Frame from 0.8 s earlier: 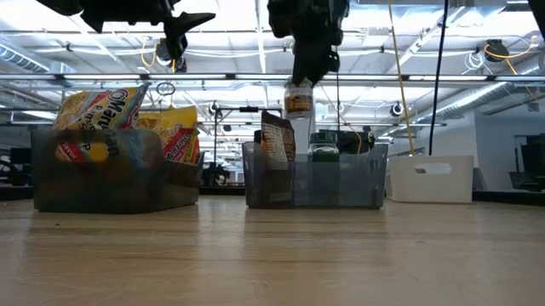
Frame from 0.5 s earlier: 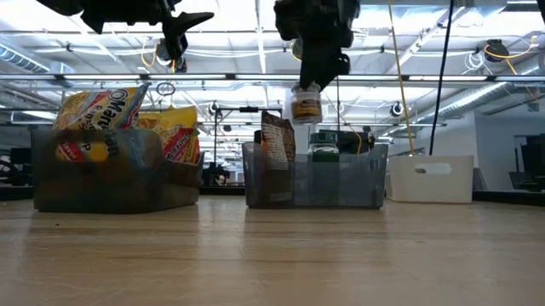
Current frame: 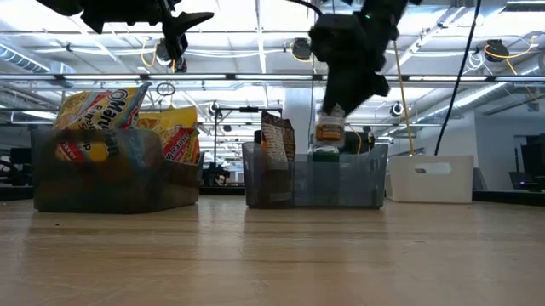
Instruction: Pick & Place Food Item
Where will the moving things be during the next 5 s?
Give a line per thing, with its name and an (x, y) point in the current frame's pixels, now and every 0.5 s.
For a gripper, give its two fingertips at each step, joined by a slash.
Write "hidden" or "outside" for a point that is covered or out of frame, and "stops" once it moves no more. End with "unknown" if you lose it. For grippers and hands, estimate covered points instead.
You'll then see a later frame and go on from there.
small spice jar with orange label: (330, 128) (341, 153) (352, 173) (349, 177) (346, 181) stops
translucent gray bin: (315, 175) (315, 175) (315, 175) (319, 175) (324, 176) stops
brown snack pouch: (278, 158) (278, 158) (278, 158) (284, 158) (289, 159) stops
robot's left gripper: (214, 14)/outside (214, 14)/outside (214, 15)/outside (214, 15)/outside (214, 14)/outside (215, 13)/outside outside outside (129, 8)/outside (130, 18)/(130, 17) (131, 24)/(131, 22)
robot's right gripper: (327, 108)/(337, 117) (340, 136)/(350, 143) (349, 156)/(359, 162) (343, 167)/(352, 172) (342, 166)/(353, 173) (339, 159)/(353, 170) (338, 98)/(348, 111) (355, 21)/(357, 25) (403, 4)/(403, 4) (440, 19)/(440, 19) (421, 56)/(421, 56)

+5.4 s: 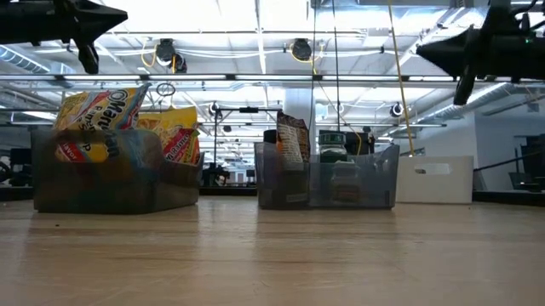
robot's left gripper: (129, 17)/(128, 15) (133, 45)/(133, 45) (128, 92)/(128, 91) (137, 111)/(137, 111) (139, 132)/(141, 130) (140, 129)/(142, 127) (140, 129)/(142, 127) (138, 106)/(139, 104) (138, 97)/(139, 95) stops
robot's right gripper: (412, 71)/(412, 71) (410, 84)/(410, 84) stops

